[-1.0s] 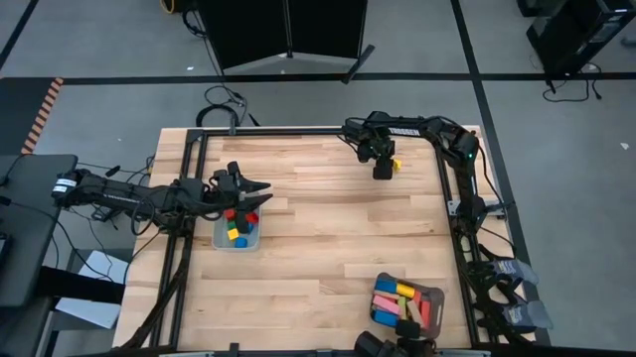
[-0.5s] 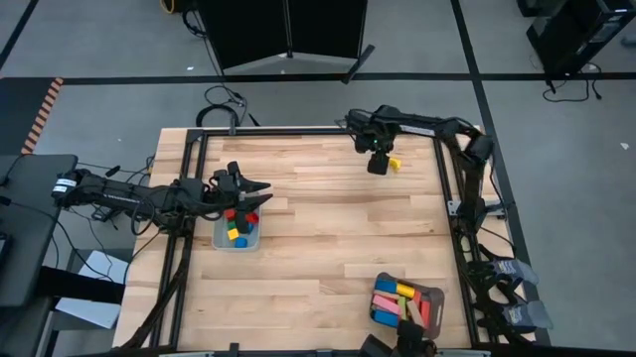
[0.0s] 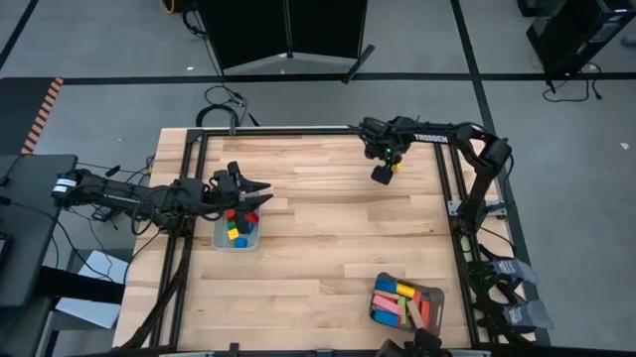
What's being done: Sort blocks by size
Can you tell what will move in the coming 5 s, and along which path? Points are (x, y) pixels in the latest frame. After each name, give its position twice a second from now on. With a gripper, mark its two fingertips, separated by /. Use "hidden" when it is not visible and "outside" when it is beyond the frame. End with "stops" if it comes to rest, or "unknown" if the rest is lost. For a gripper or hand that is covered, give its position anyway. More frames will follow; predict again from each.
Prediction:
yellow arch block: (393, 164) hidden hidden hidden (400, 267) (406, 302) stops
robot's left gripper: (271, 185)/(273, 194) (270, 184)/(273, 194) (270, 184)/(273, 194) (271, 185)/(273, 194) (270, 184)/(273, 194) (270, 184)/(273, 194) (268, 196)/(268, 197) (261, 201)/(261, 201) (256, 202)/(256, 202) (255, 207)/(255, 207) (255, 211)/(255, 211)
robot's right gripper: (385, 174)/(393, 159) (389, 173)/(395, 160) (392, 168)/(393, 166) (385, 177)/(385, 175) (406, 270)/(406, 268) (403, 304)/(403, 290) (372, 262)/(372, 261) (377, 231)/(377, 231) (391, 223)/(391, 223) (398, 217)/(398, 217) (397, 222)/(397, 222)

